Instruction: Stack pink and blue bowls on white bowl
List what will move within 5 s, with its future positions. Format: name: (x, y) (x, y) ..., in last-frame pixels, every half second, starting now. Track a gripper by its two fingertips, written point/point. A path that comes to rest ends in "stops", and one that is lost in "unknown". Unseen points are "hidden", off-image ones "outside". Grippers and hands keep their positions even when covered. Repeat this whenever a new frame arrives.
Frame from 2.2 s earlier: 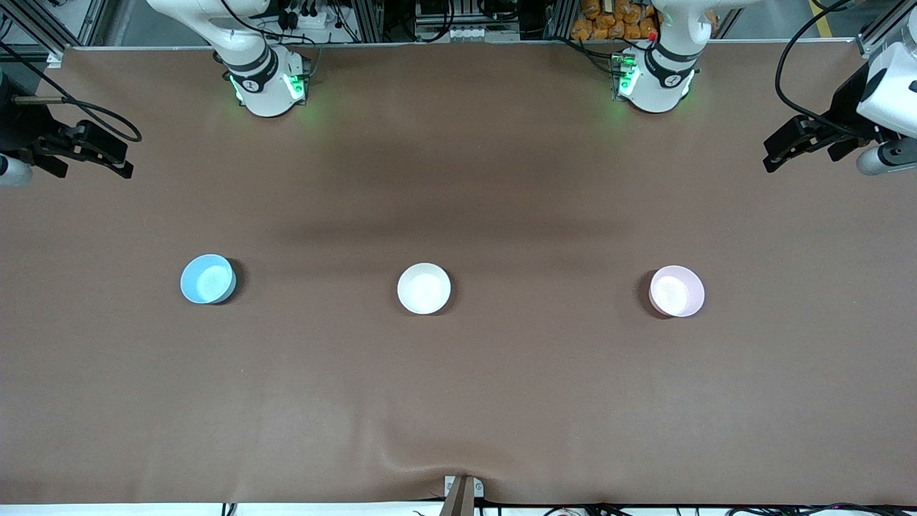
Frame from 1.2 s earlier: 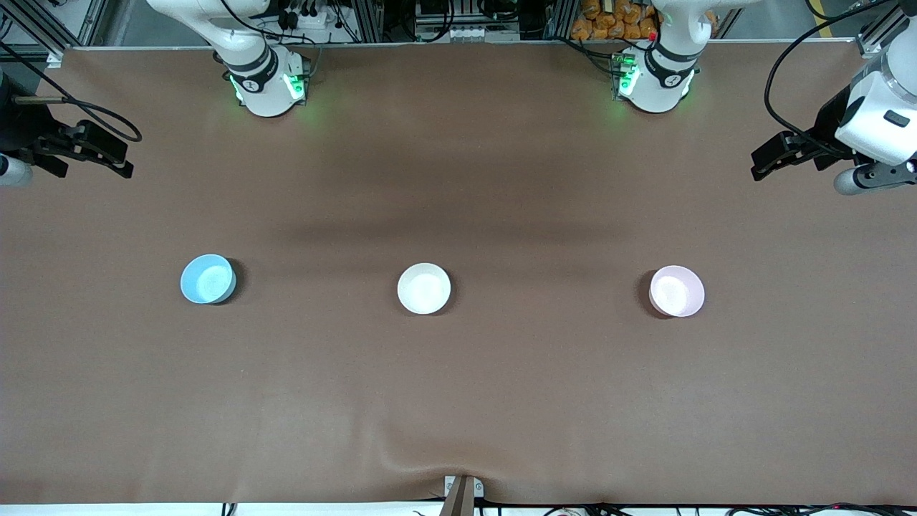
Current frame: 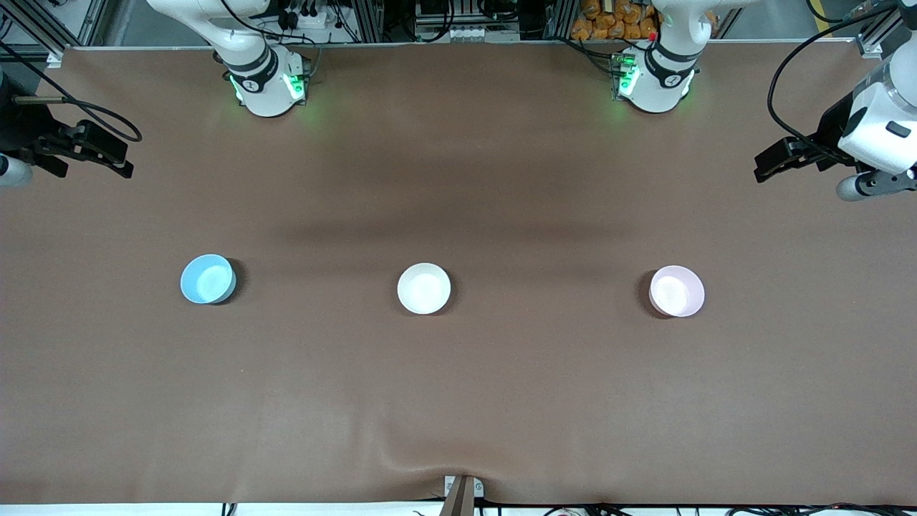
pink bowl: (676, 291) (676, 291) (676, 291) (676, 291) (676, 291) (676, 291) (676, 291) (676, 291) (682, 296) (664, 290) (633, 277)
robot's left gripper: (760, 177)/(815, 166) (756, 180)/(811, 168) (741, 215)/(792, 205) (731, 242)/(777, 231) (721, 267)/(763, 256) (708, 289)/(745, 278) (698, 294)/(730, 282) (692, 292)/(713, 285) (699, 290)/(700, 290) (707, 285)/(708, 284) (659, 273)/(660, 273)

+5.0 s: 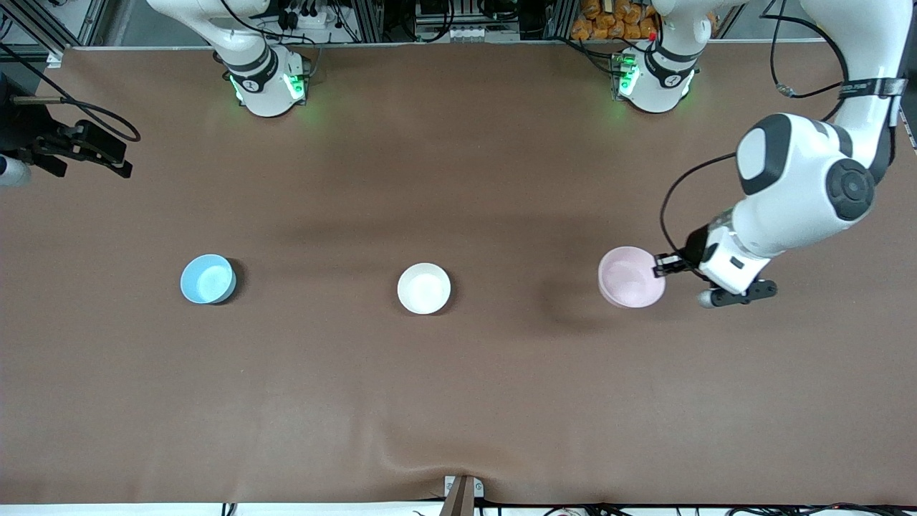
pink bowl: (632, 277) (547, 267) (456, 269) (434, 283) (424, 288) stops
robot's left gripper: (657, 273)/(658, 273) (572, 261)/(573, 261) (480, 261)/(481, 261) (453, 277)/(454, 277) (443, 276)/(444, 276) (441, 273)/(442, 273) (434, 285)/(459, 277) (512, 299)/(550, 280) (662, 250)/(706, 227) (747, 196)/(801, 179) (768, 174)/(824, 160)
robot's right gripper: (67, 171)/(127, 172) (67, 171)/(127, 172) (62, 171)/(122, 173) (61, 171)/(122, 173) (61, 171)/(122, 173) (61, 171)/(121, 173) (61, 171)/(121, 173) (76, 182)/(135, 183) (116, 252)/(163, 248) (140, 269)/(176, 267) (169, 270)/(193, 269)

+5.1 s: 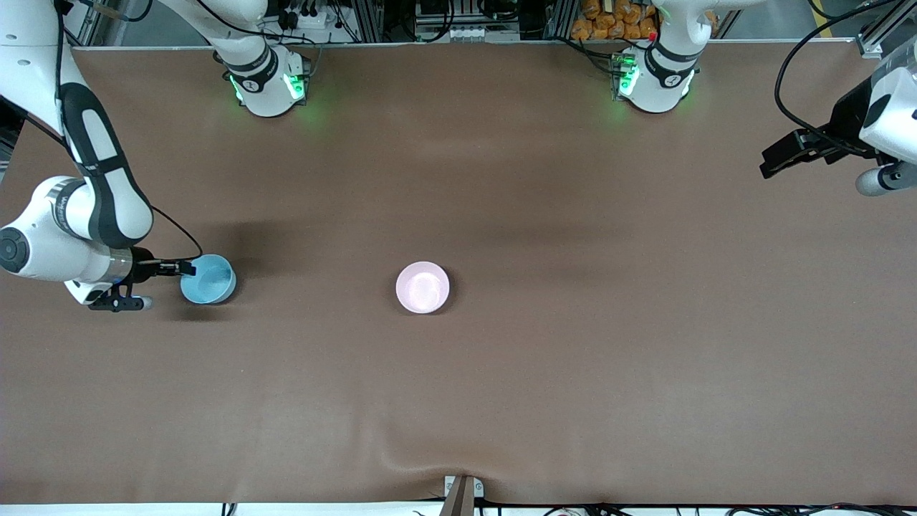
blue bowl: (208, 280) (227, 278) (247, 277) (315, 277) (391, 279) (413, 282) (418, 282) stops
robot's left gripper: (766, 173)/(823, 159) (781, 194)/(839, 183) (778, 198)/(836, 188) (779, 190)/(837, 180) stops
robot's right gripper: (173, 271)/(192, 271) (188, 273)/(189, 273) (195, 270)/(196, 270) (299, 271)/(300, 272) (372, 271)/(373, 271) (397, 270)/(398, 270) (398, 271)/(399, 271) (403, 272)/(405, 273) (383, 267)/(406, 282) (309, 288)/(343, 309) (200, 305)/(241, 309)

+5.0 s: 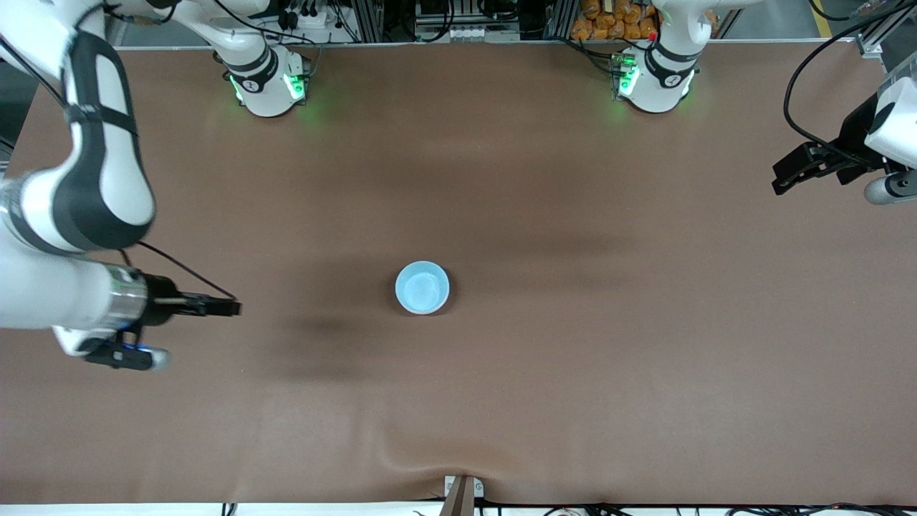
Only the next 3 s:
robot's right gripper: (195, 304)/(237, 308) (105, 213)/(161, 213) (98, 160)/(155, 163) (71, 182)/(128, 187) stops

